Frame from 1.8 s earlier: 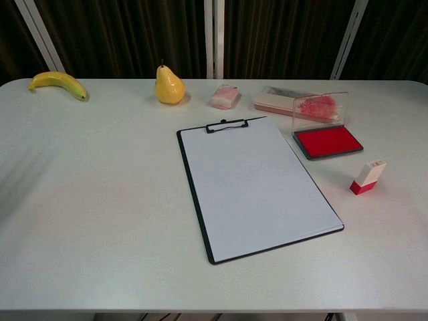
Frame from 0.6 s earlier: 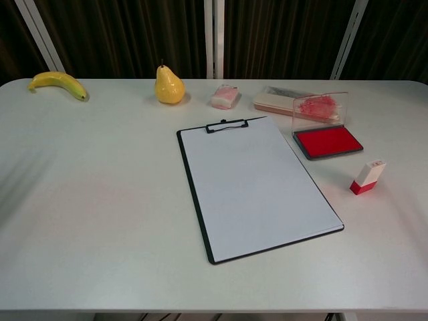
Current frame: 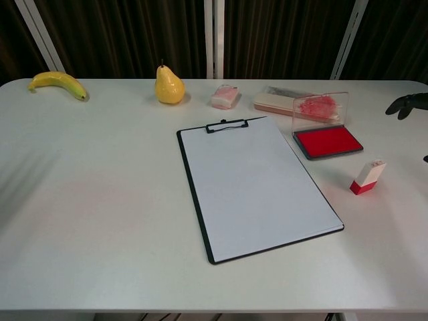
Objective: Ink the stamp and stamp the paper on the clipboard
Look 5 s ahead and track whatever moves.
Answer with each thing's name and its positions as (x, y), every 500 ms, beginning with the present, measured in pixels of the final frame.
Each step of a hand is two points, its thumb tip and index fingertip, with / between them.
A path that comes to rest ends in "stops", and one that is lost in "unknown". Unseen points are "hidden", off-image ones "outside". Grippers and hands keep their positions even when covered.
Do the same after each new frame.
white and red stamp: (368, 177) (368, 177) (368, 177) (368, 177) (367, 176) (368, 171) (366, 149) (355, 128) (343, 130) (342, 129) (339, 117)
grey five-fingered robot hand: (424, 159)/(386, 113) (387, 172)/(360, 144) (376, 177)/(357, 157) (370, 180)/(357, 166) (369, 178)/(360, 167) (369, 172)/(362, 163) (368, 150)/(361, 142) (355, 127)/(348, 120) (343, 130)/(336, 122) (341, 130)/(334, 121) (338, 120)/(332, 110)

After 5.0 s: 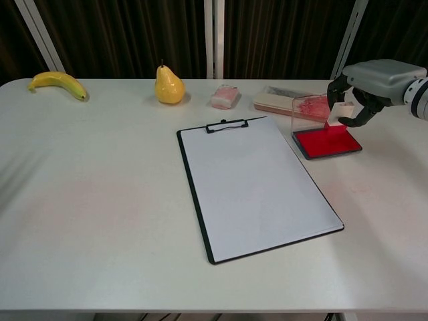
white and red stamp: (339, 117) (296, 96) (253, 113) (219, 128) (215, 132) (215, 133) (215, 133) (208, 117) (243, 110) (324, 134) (356, 171)
grey five-fingered robot hand: (338, 120)/(332, 110) (296, 97)/(289, 88) (251, 115)/(244, 104) (217, 130)/(211, 118) (213, 134)/(205, 122) (213, 137)/(205, 124) (213, 138)/(205, 126) (206, 122)/(198, 109) (241, 115)/(234, 103) (323, 139)/(316, 129) (354, 177)/(348, 167)

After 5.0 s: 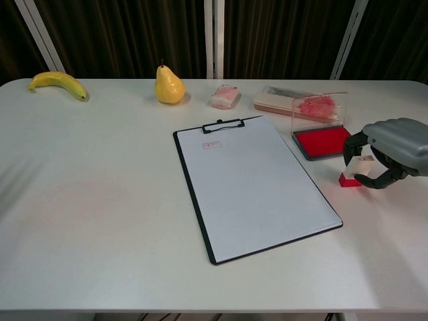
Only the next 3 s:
grey five-fingered robot hand: (354, 177)/(348, 167) (353, 177)/(346, 167) (354, 172)/(339, 162) (358, 168)/(342, 158) (367, 159)/(349, 146) outside outside

